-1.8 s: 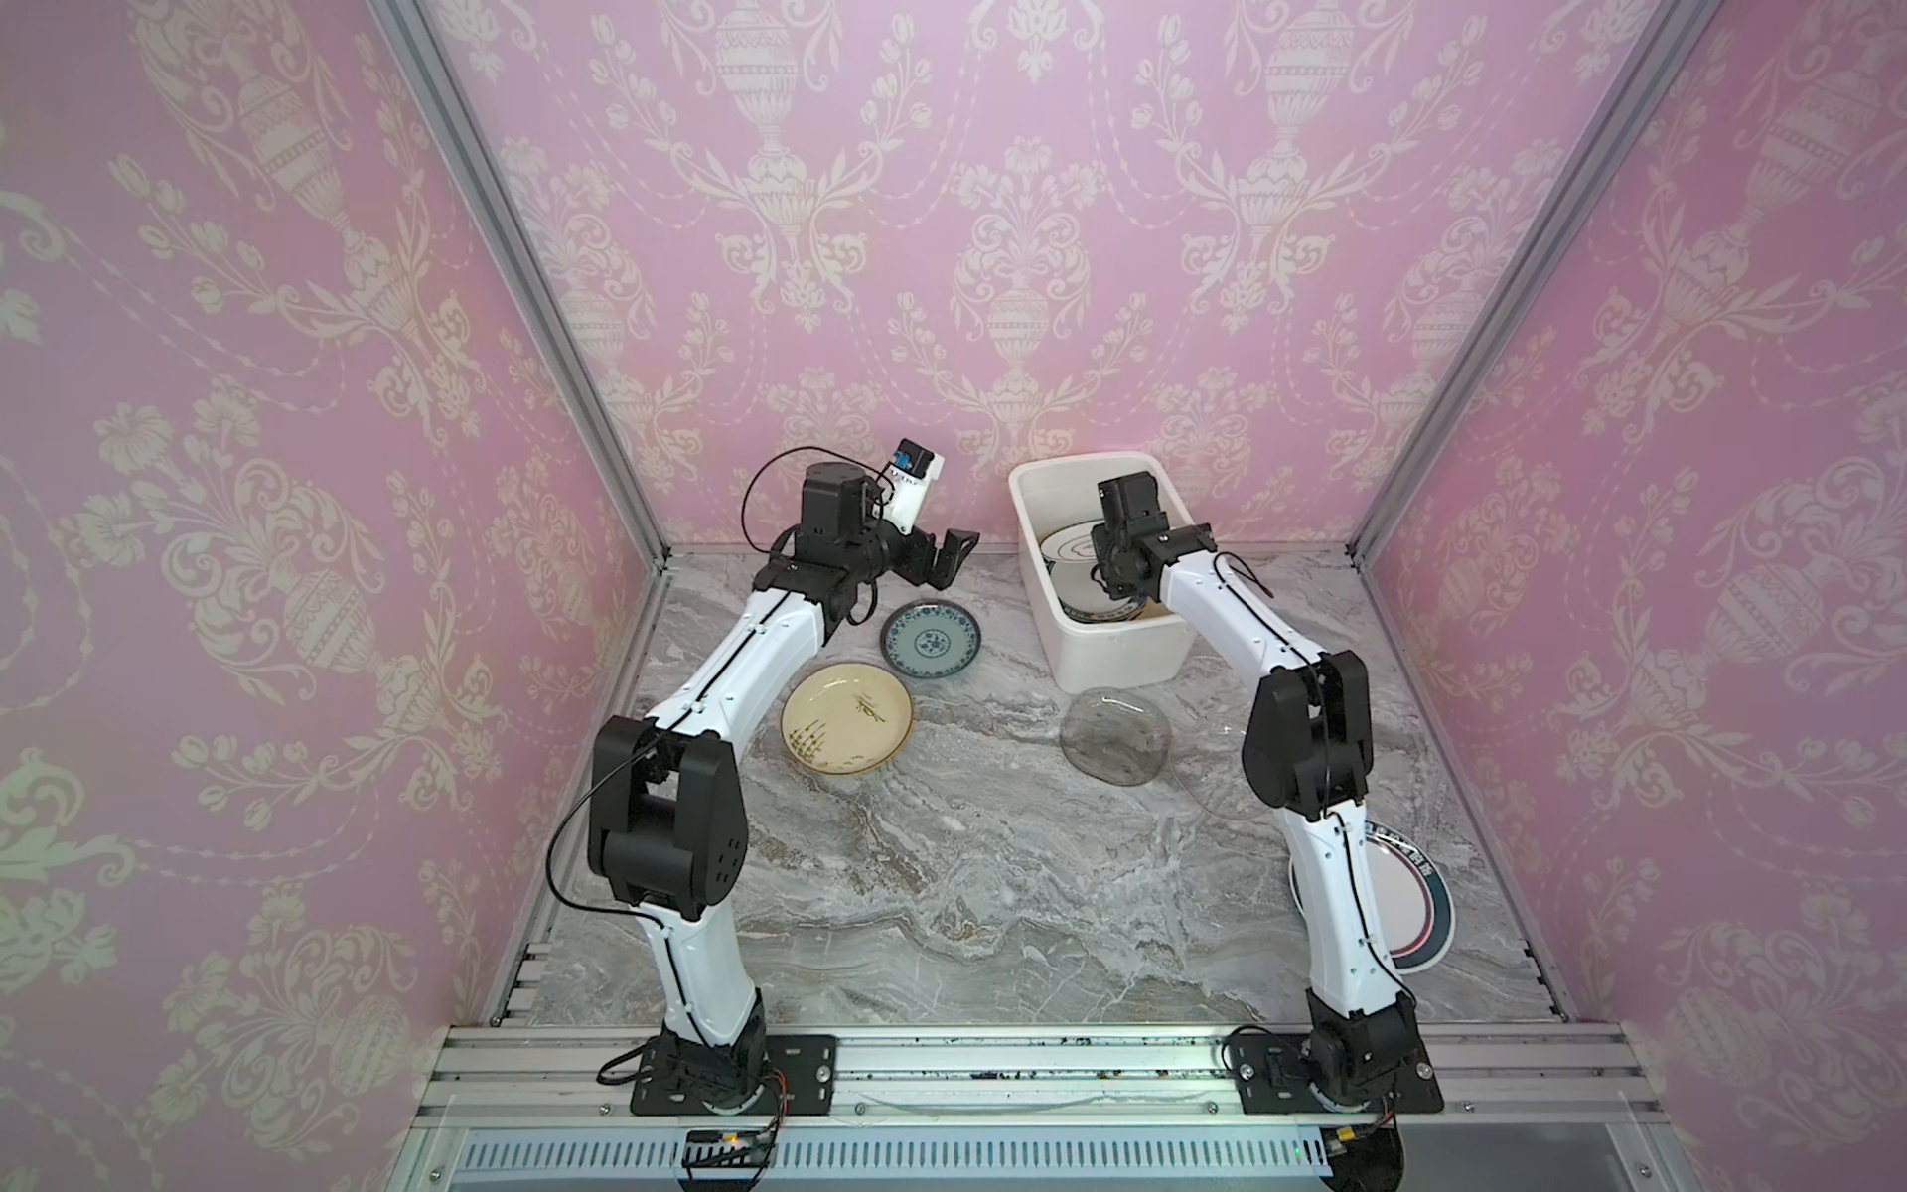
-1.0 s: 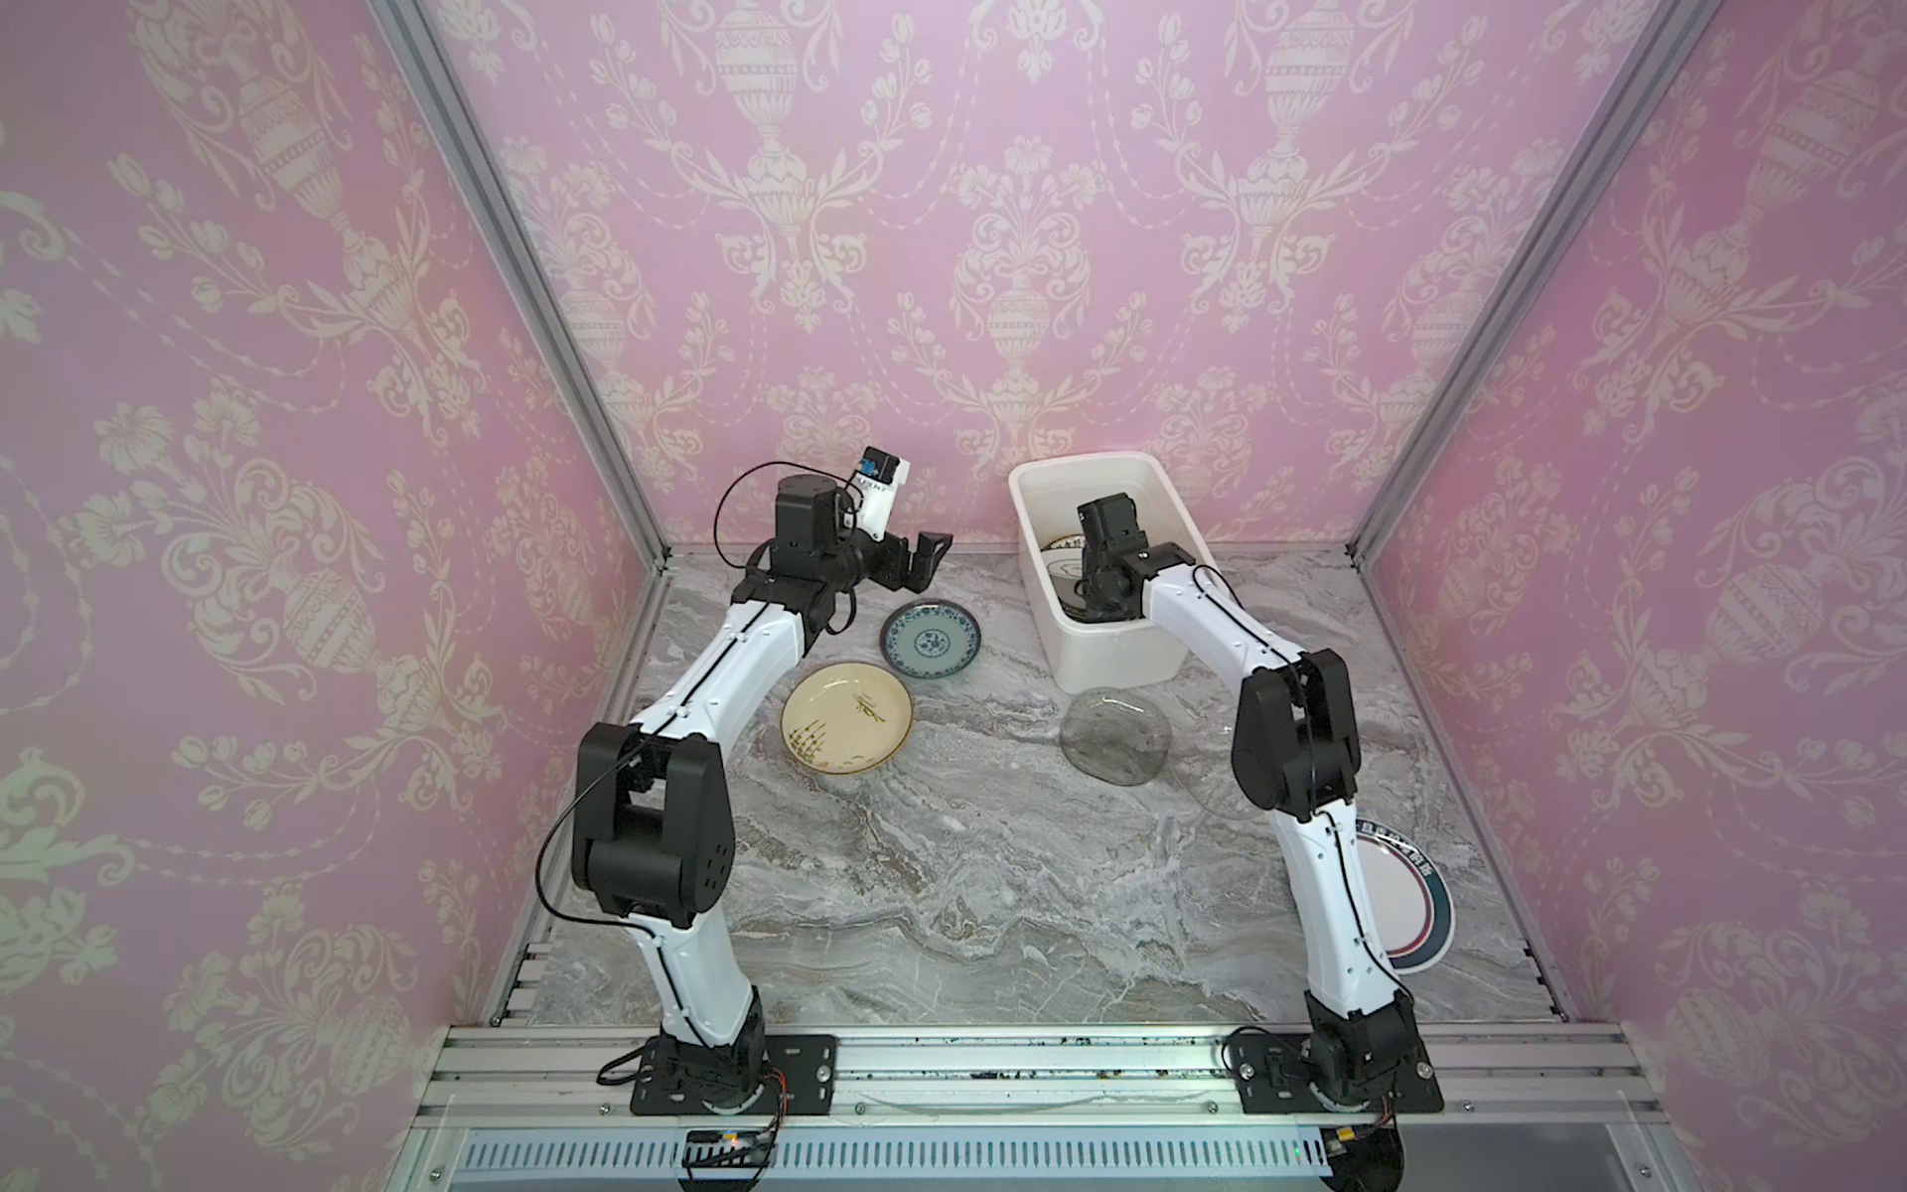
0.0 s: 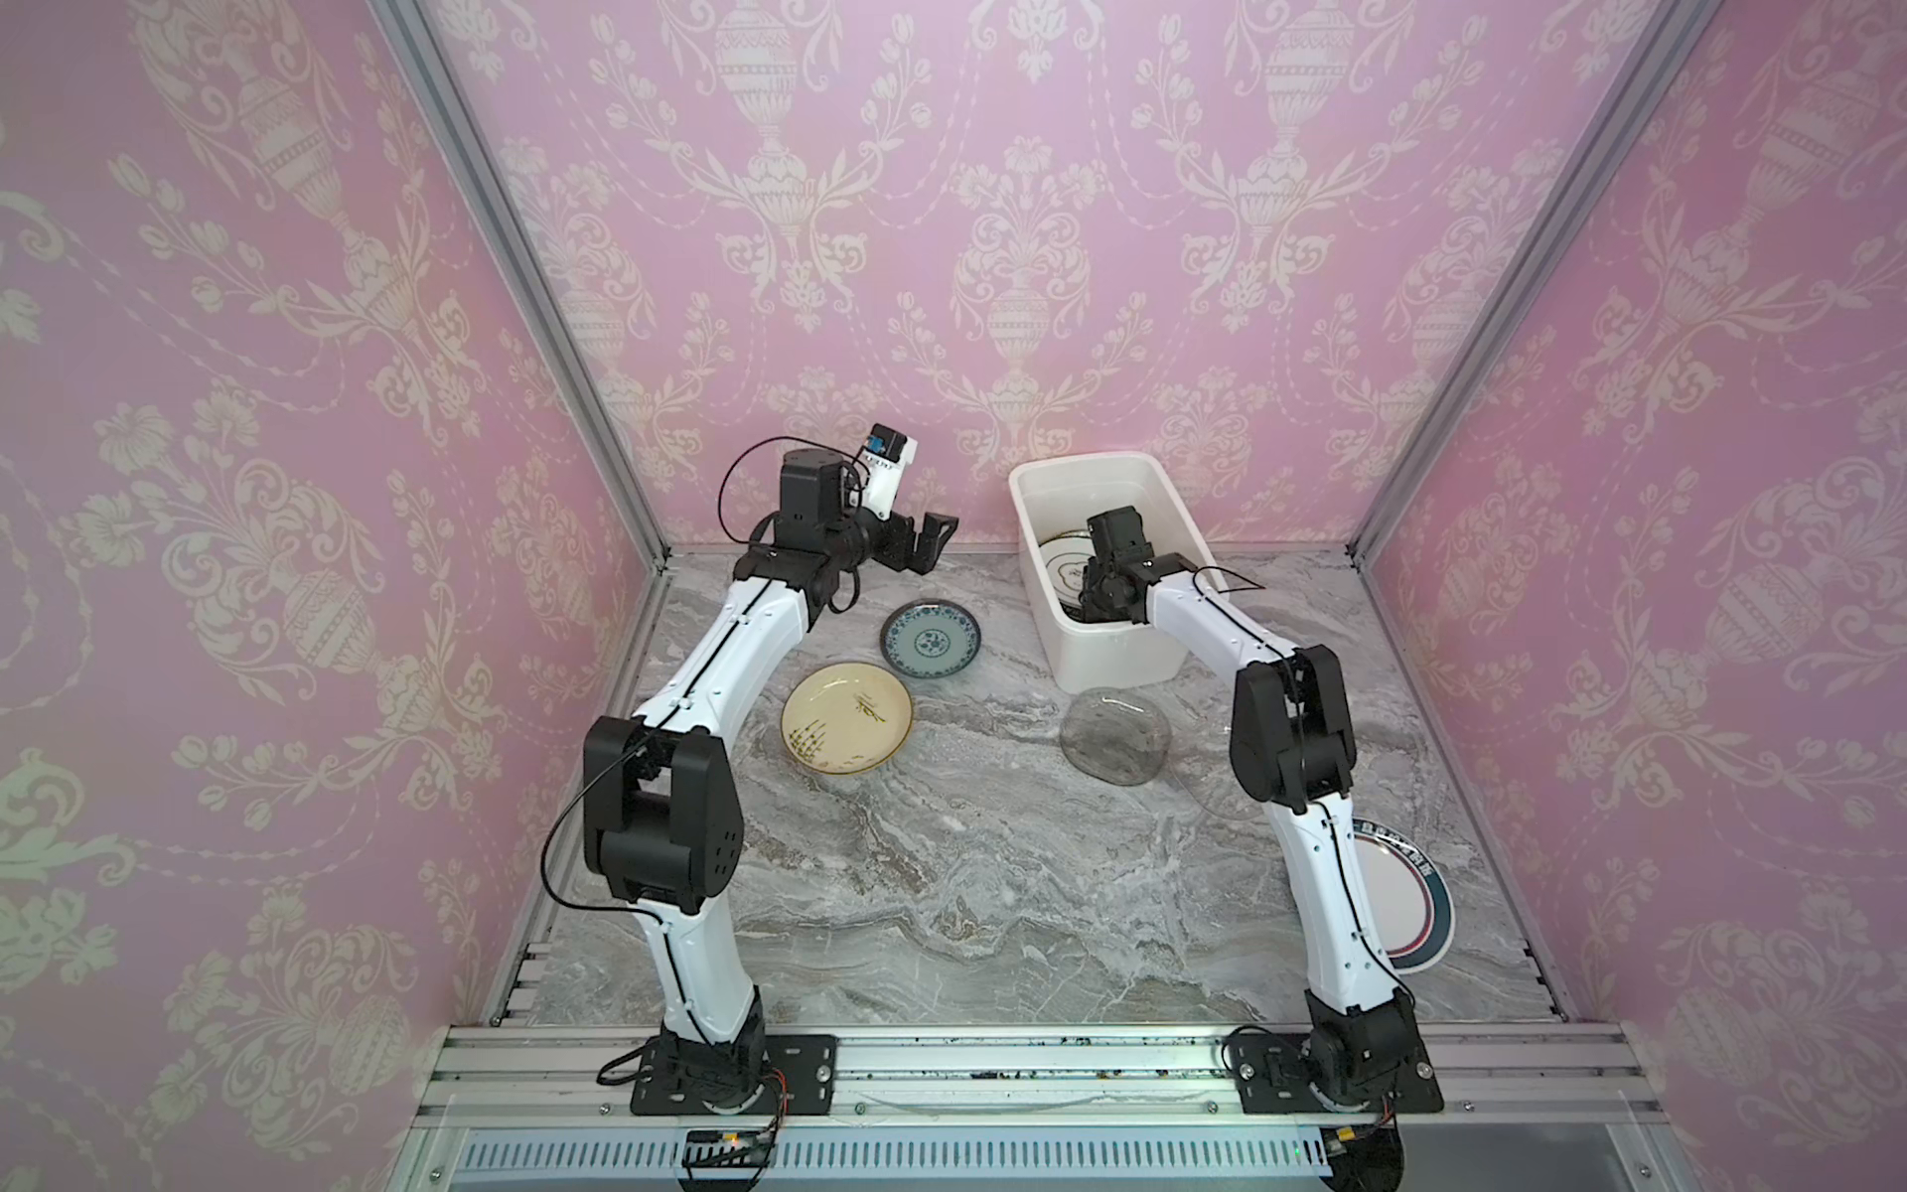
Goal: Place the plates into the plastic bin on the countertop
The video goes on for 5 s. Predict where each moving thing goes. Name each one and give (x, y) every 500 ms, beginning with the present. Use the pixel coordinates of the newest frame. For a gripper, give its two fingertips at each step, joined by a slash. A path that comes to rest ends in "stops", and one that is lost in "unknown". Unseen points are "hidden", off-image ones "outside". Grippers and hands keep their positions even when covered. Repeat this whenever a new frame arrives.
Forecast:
robot's left gripper: (894, 496)/(953, 523) (896, 488)/(957, 518) (890, 494)/(952, 524) (860, 495)/(930, 522) (800, 504)/(872, 503) (868, 533)/(925, 530) (995, 631)/(1047, 655) (1047, 715)/(1091, 764) (1096, 751)/(1140, 793) (1137, 792)/(1186, 796) (1169, 798)/(1221, 796)
robot's right gripper: (1096, 587)/(1095, 611) (1096, 553)/(1090, 613) (1103, 558)/(1100, 620) (1111, 568)/(1113, 631) (1122, 518)/(1138, 586) (1186, 567)/(1248, 617) (1360, 759)/(1424, 829) (1415, 827)/(1466, 907) (1429, 851)/(1476, 933) (1415, 846)/(1461, 927) (1422, 841)/(1470, 919)

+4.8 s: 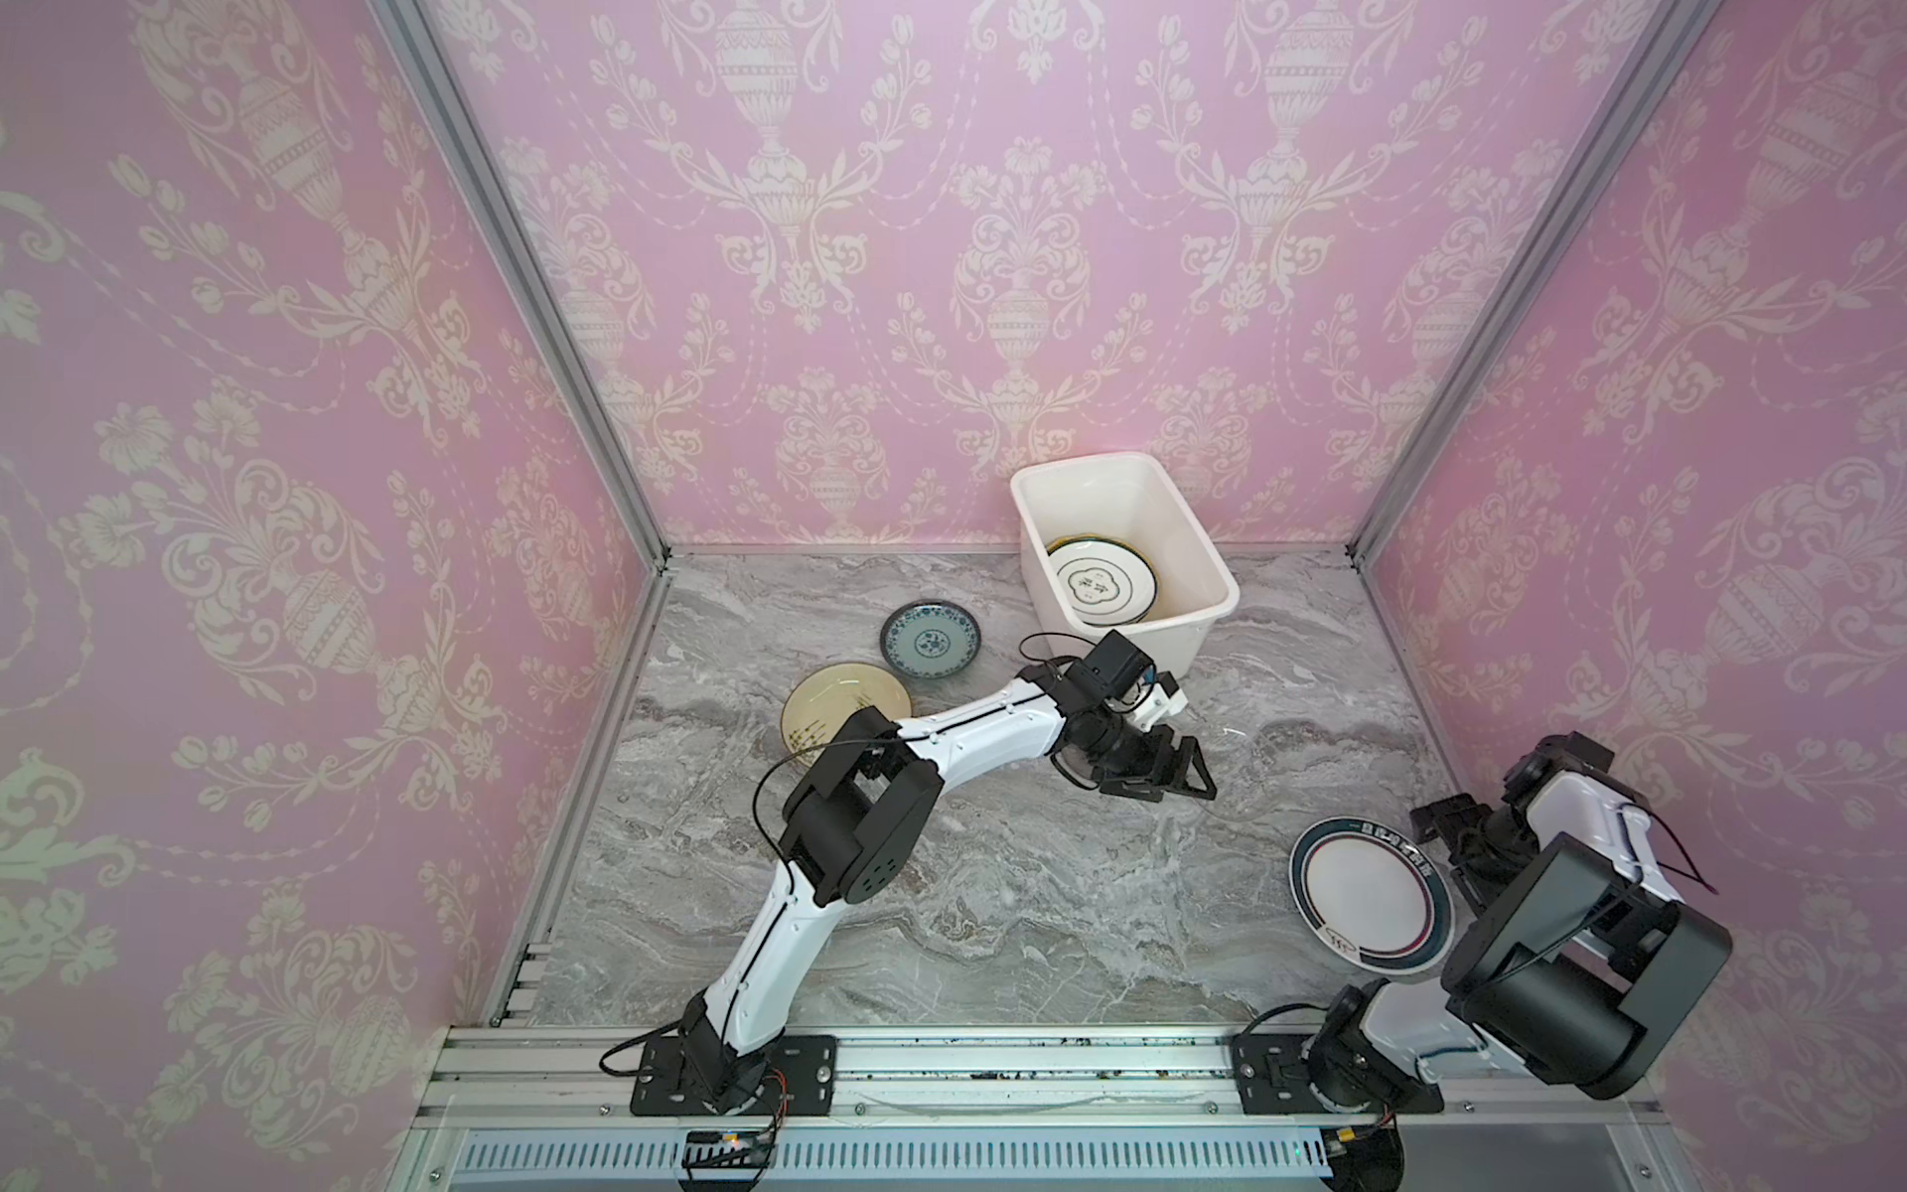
white plate with green rim: (1371, 894) (1353, 887) (1335, 879) (1274, 893) (1231, 903) (1231, 903) (1231, 903) (1208, 897) (1153, 886) (1113, 884) (1088, 818)
robot's left gripper: (1161, 797)/(1213, 795) (1165, 808)/(1219, 805) (1147, 824)/(1198, 819) (1119, 829)/(1169, 822) (1101, 852)/(1150, 844) (1105, 852)/(1151, 844) (1115, 852)/(1159, 843) (1115, 852)/(1159, 843) (1088, 864)/(1128, 853) (1091, 858)/(1107, 853) (1050, 817)/(1056, 815)
robot's right gripper: (1423, 845)/(1472, 924) (1408, 840)/(1451, 918) (1359, 818)/(1414, 886) (1283, 816)/(1348, 872) (1209, 824)/(1274, 877) (1245, 826)/(1319, 873) (1247, 871)/(1322, 921) (1231, 870)/(1303, 920) (1152, 844)/(1211, 879) (1122, 834)/(1175, 865) (1131, 774)/(1186, 799)

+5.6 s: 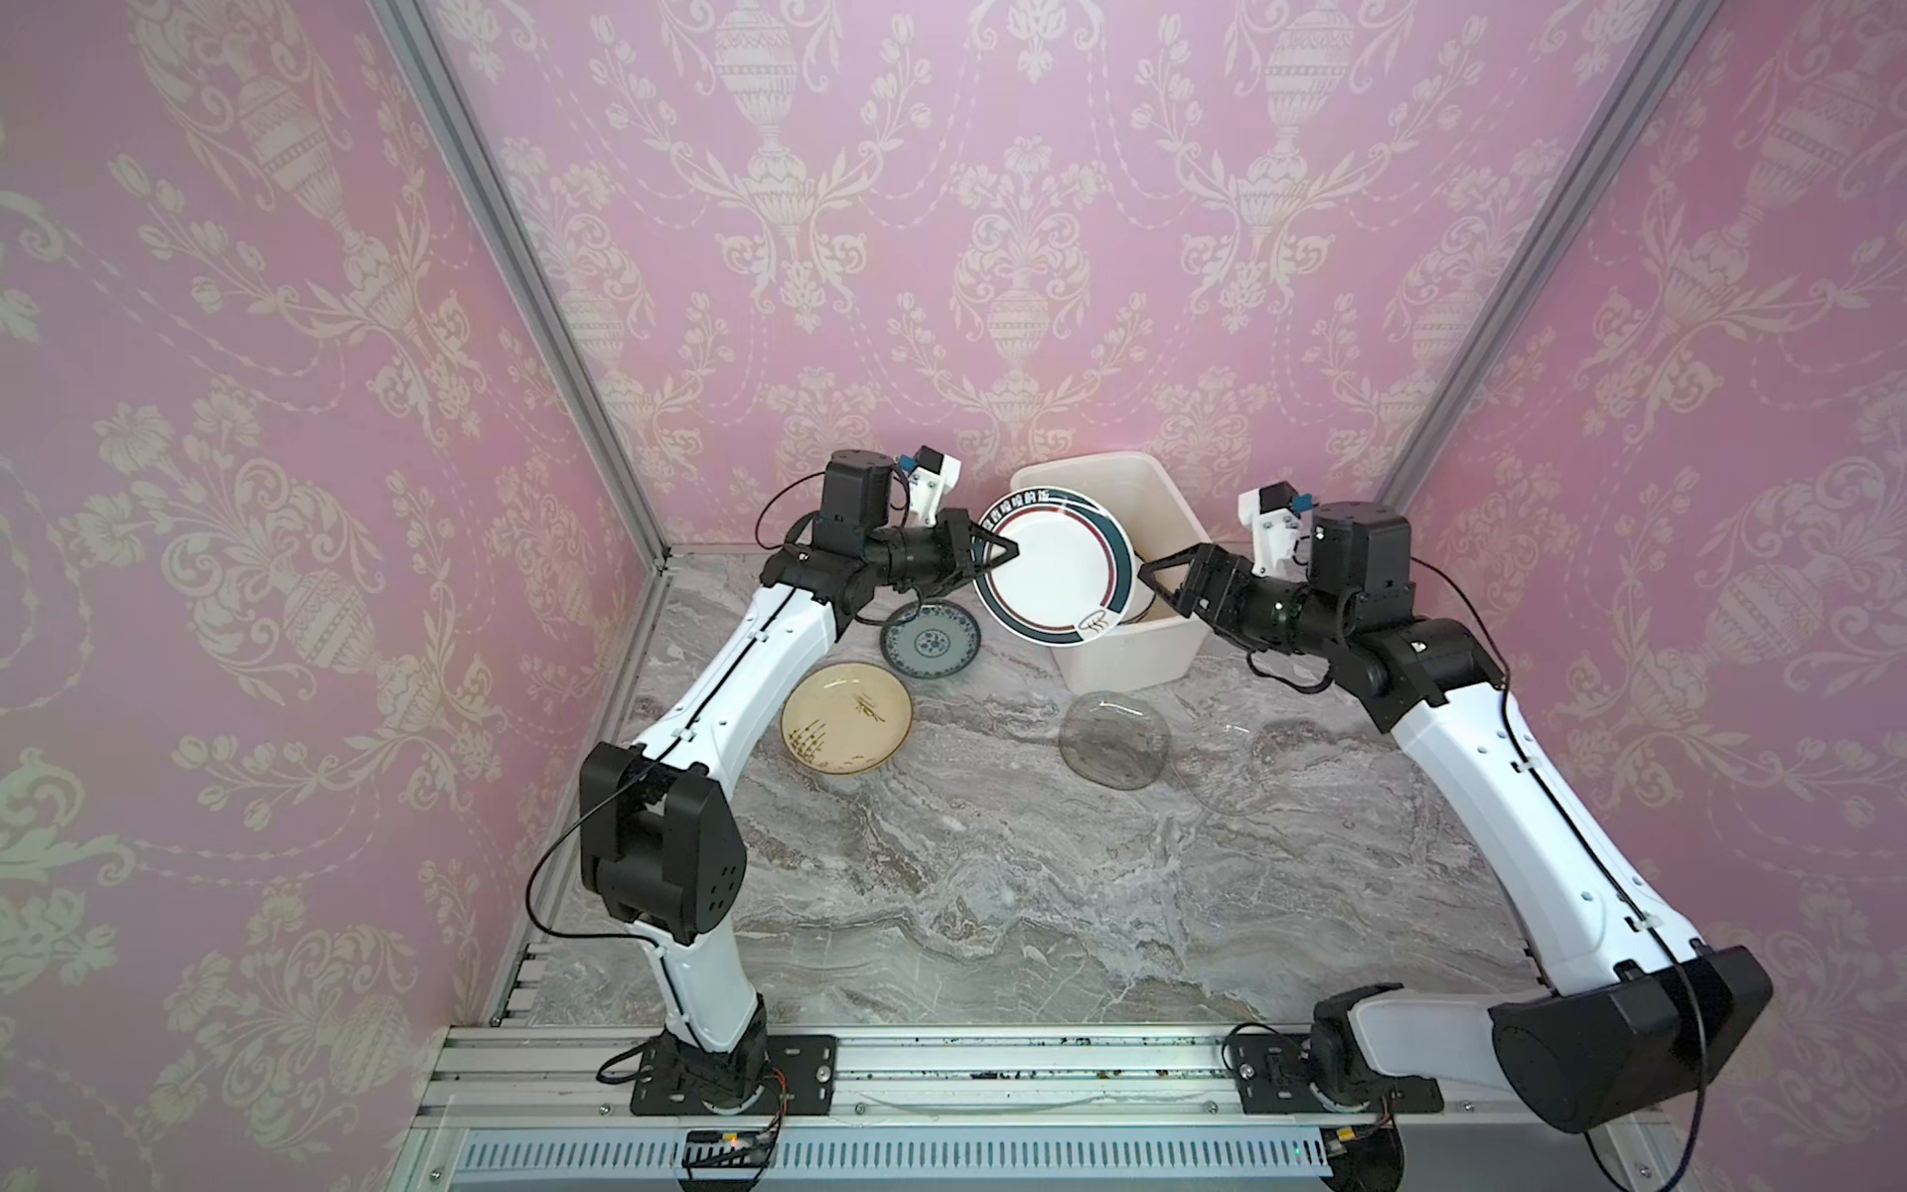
white plate with green rim: (1055, 566) (1055, 504) (1046, 495) (1062, 513) (1104, 513) (1120, 517) (1117, 532) (1115, 546) (1114, 566) stops
robot's left gripper: (1014, 554)/(1018, 551) (1014, 500)/(1016, 496) (1006, 492)/(1008, 489) (997, 504)/(1008, 481) (884, 477)/(923, 449) (861, 502)/(907, 475) (848, 512)/(896, 480) (850, 493)/(897, 461) (850, 502)/(895, 468) stops
robot's right gripper: (1140, 571)/(1184, 598) (1090, 540)/(1105, 565) (1070, 505)/(1074, 516) (1073, 517)/(1075, 521) (1138, 532)/(1140, 537) (1131, 538)/(1132, 543) (1117, 557)/(1118, 562) (1113, 557)/(1114, 562) (1116, 578)/(1117, 583) (1109, 583)/(1117, 619) (1103, 560)/(1117, 621)

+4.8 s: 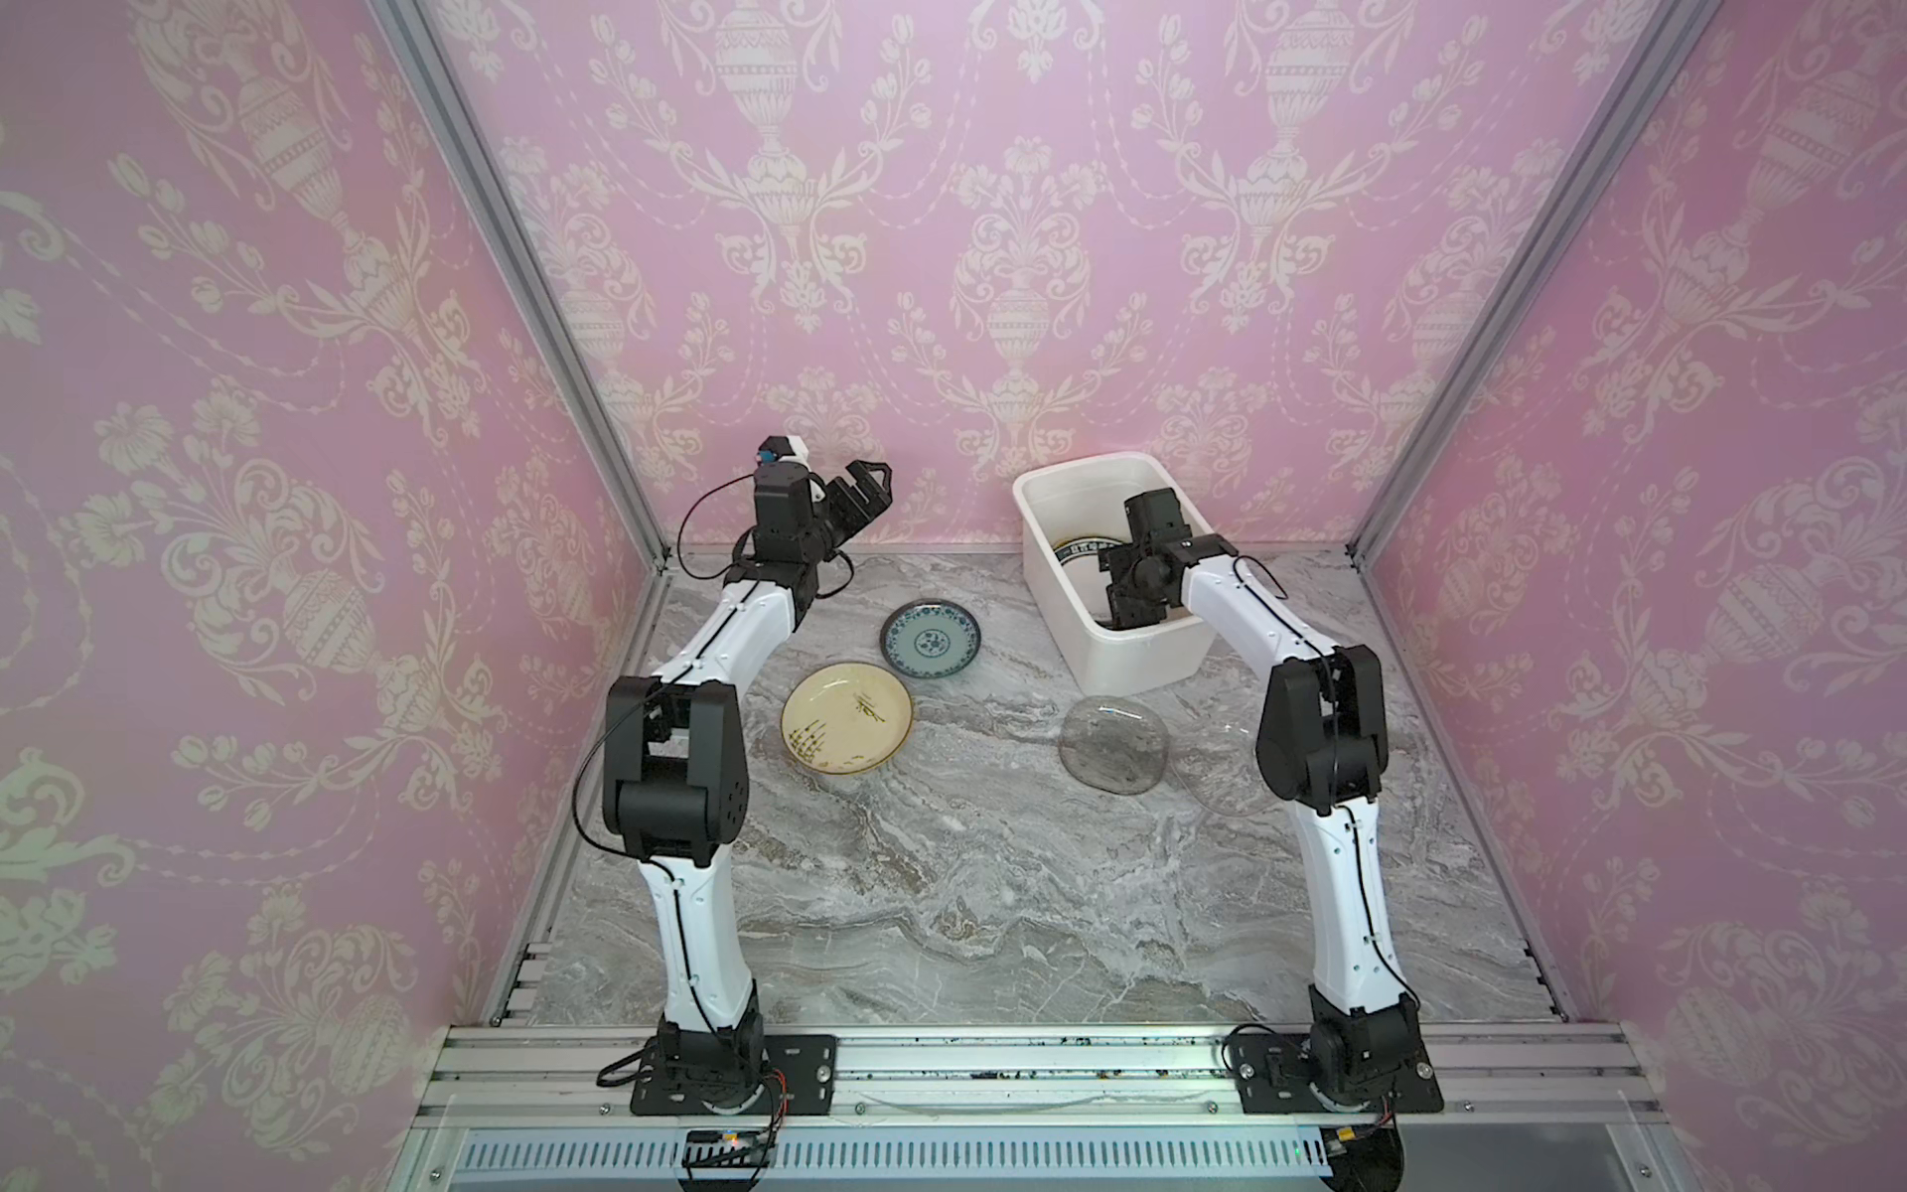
robot's left gripper: (842, 505)/(885, 468) (829, 501)/(873, 464) (778, 531)/(828, 488) (759, 668)/(815, 621) (758, 738)/(808, 690) (776, 739)/(820, 695) (793, 733)/(825, 697) (801, 746)/(828, 713) (808, 755)/(836, 723) stops
robot's right gripper: (1107, 571)/(1118, 621) (1107, 571)/(1124, 632) (1126, 509)/(1153, 569) (979, 527)/(1020, 559) (901, 678)/(942, 693) (894, 709)/(930, 727) (878, 710)/(908, 728) (873, 707)/(898, 725) (870, 697)/(888, 711) (867, 705)/(880, 715) (876, 718)/(880, 722)

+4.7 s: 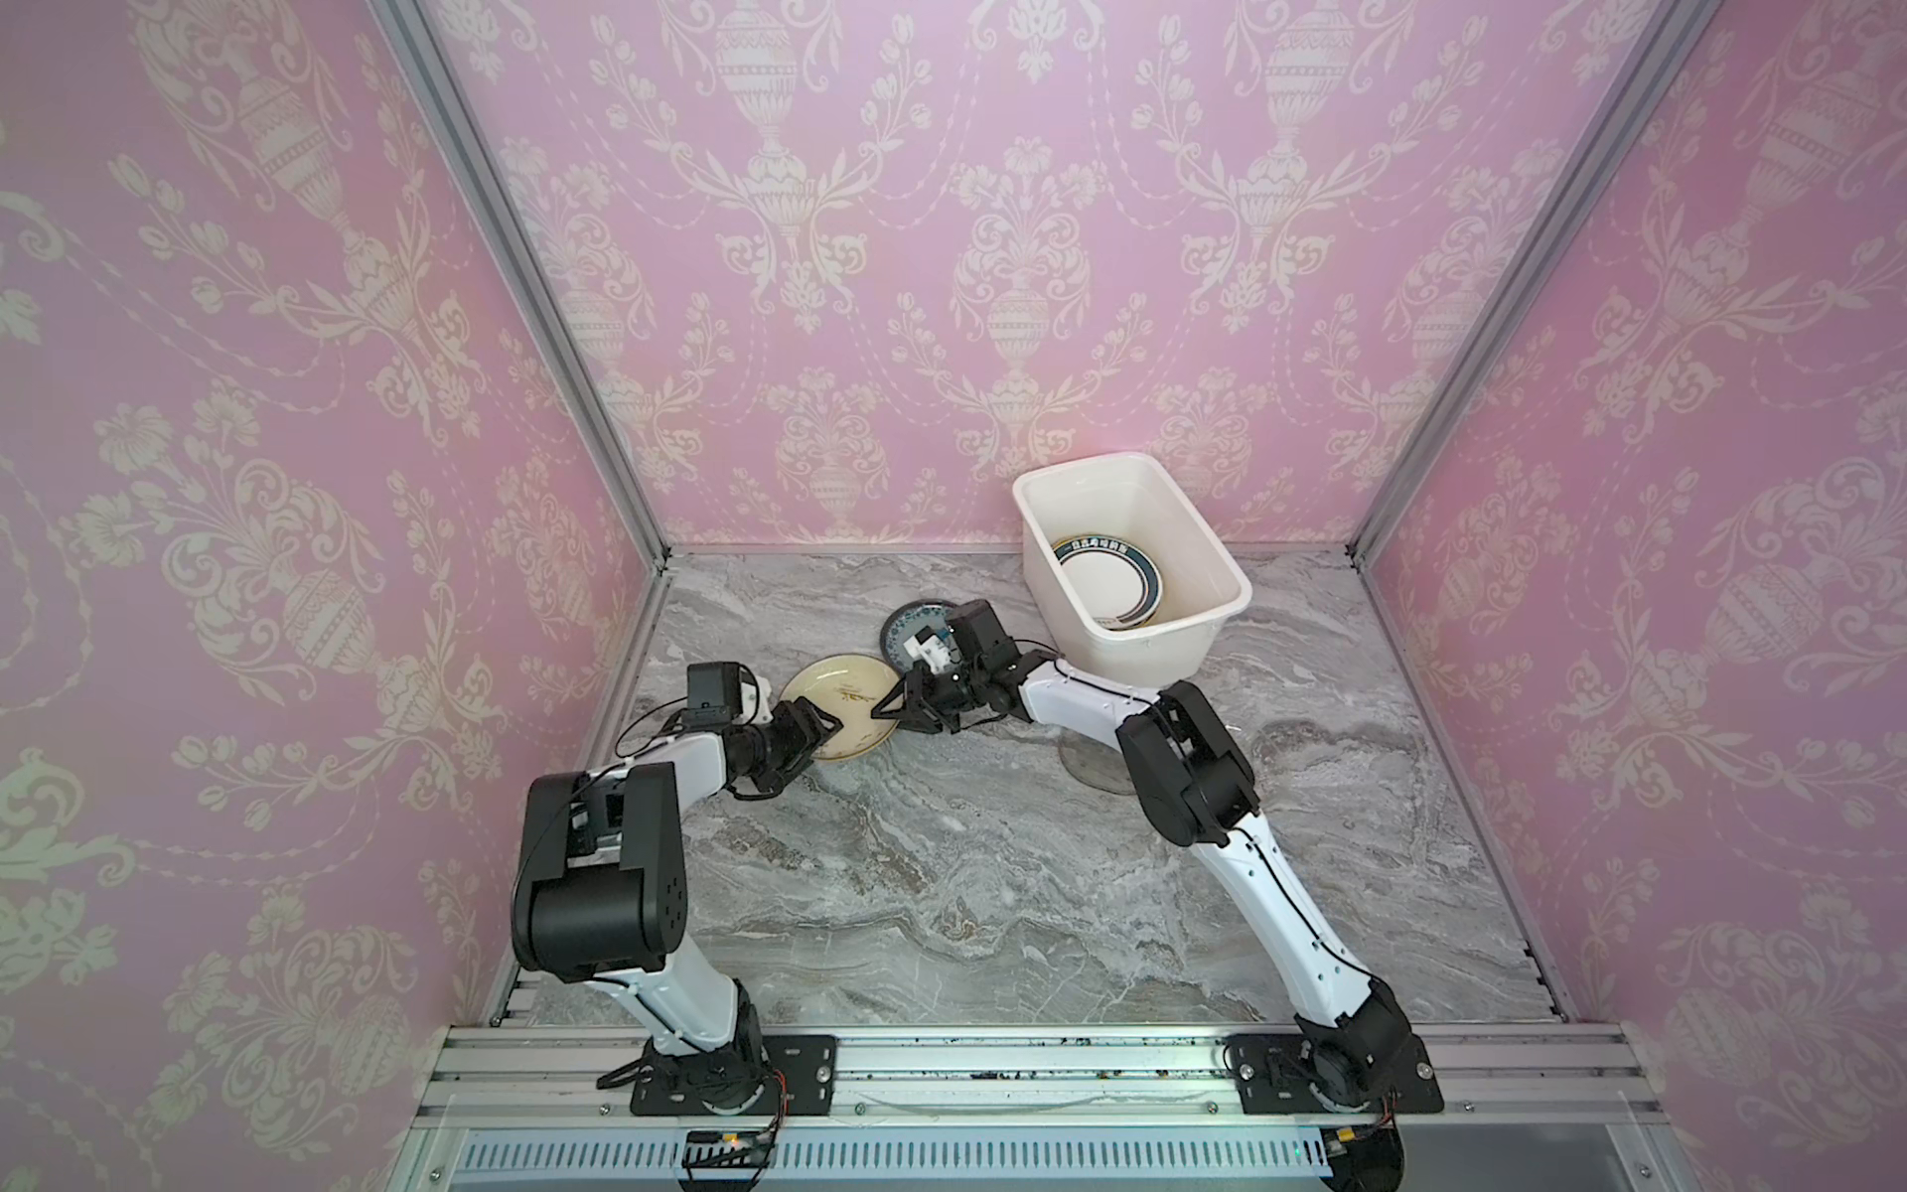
beige plate: (840, 703) (851, 694) (866, 651) (918, 558) (1014, 486) (1092, 478) (1121, 518) (1111, 519) (1108, 535) (1105, 551) (1105, 555)
robot's left gripper: (813, 758)/(842, 725) (792, 745)/(831, 709) (745, 701)/(799, 662) (770, 591)/(828, 563) (867, 521)/(922, 510) (942, 513)/(992, 511) (950, 516)/(1000, 515) (939, 517)/(988, 515) (916, 518)/(965, 513) stops
robot's right gripper: (871, 714)/(880, 721) (882, 714)/(886, 717) (894, 676)/(899, 678) (961, 556)/(966, 560) (1046, 515)/(1050, 520) (1117, 511)/(1121, 518) (1139, 551)/(1142, 559) (1116, 544)/(1117, 552) (1106, 566)/(1106, 574) (1108, 573)/(1109, 581) (1107, 562)/(1108, 590)

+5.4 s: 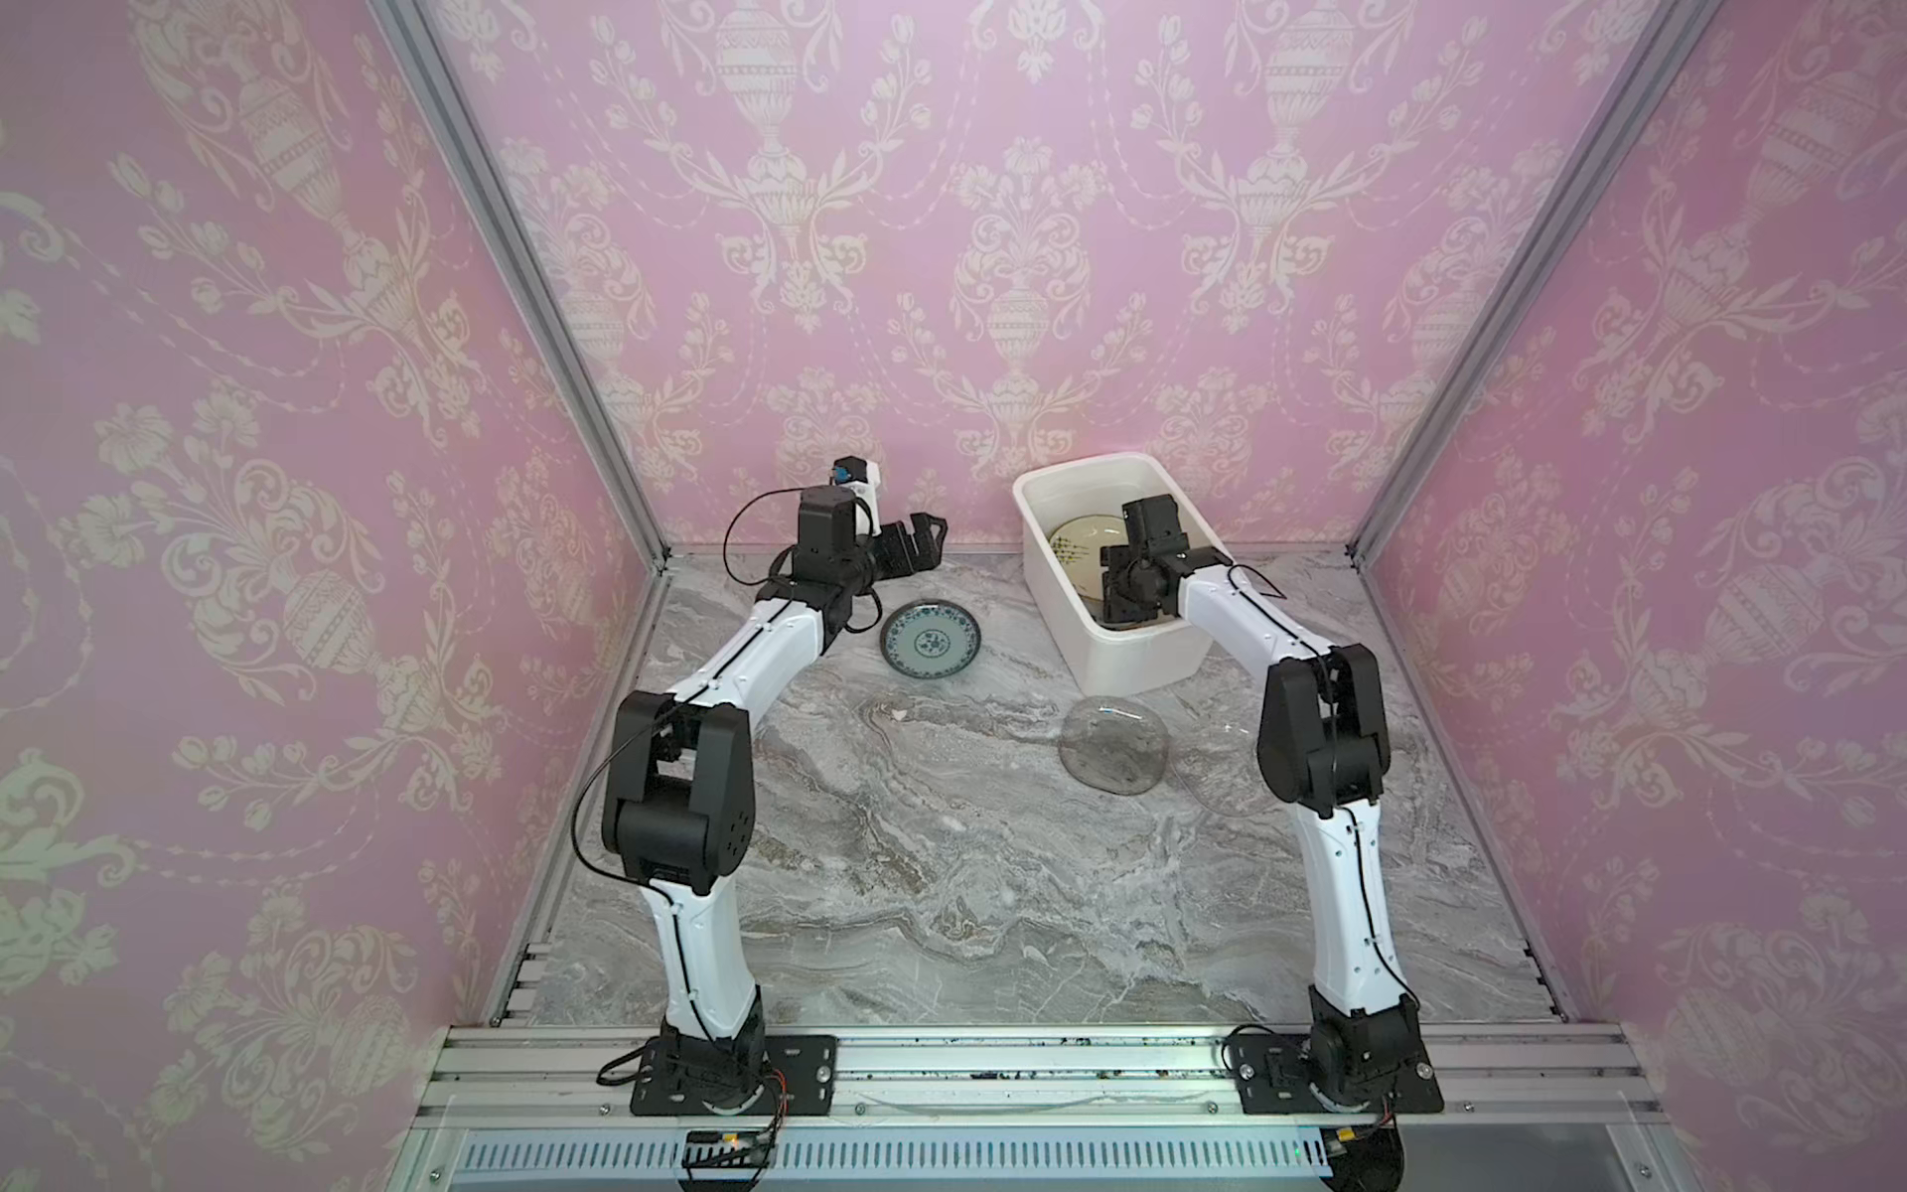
robot's left gripper: (886, 536)/(943, 524) (783, 544)/(842, 515) (792, 567)/(841, 537) (828, 604)/(867, 574) (844, 636)/(877, 605) (866, 644)/(894, 614) (878, 641)/(896, 622) (880, 644)/(893, 634) (884, 652)/(887, 649) (875, 668)/(878, 666) (863, 671)/(865, 669)
robot's right gripper: (1108, 565)/(1111, 605) (1119, 543)/(1125, 593) (1079, 458)/(1096, 504) (935, 565)/(970, 585) (947, 637)/(983, 650) (956, 662)/(988, 674) (953, 654)/(978, 663) (954, 653)/(979, 662) (956, 647)/(983, 658) (944, 638)/(968, 652) (930, 633)/(950, 648)

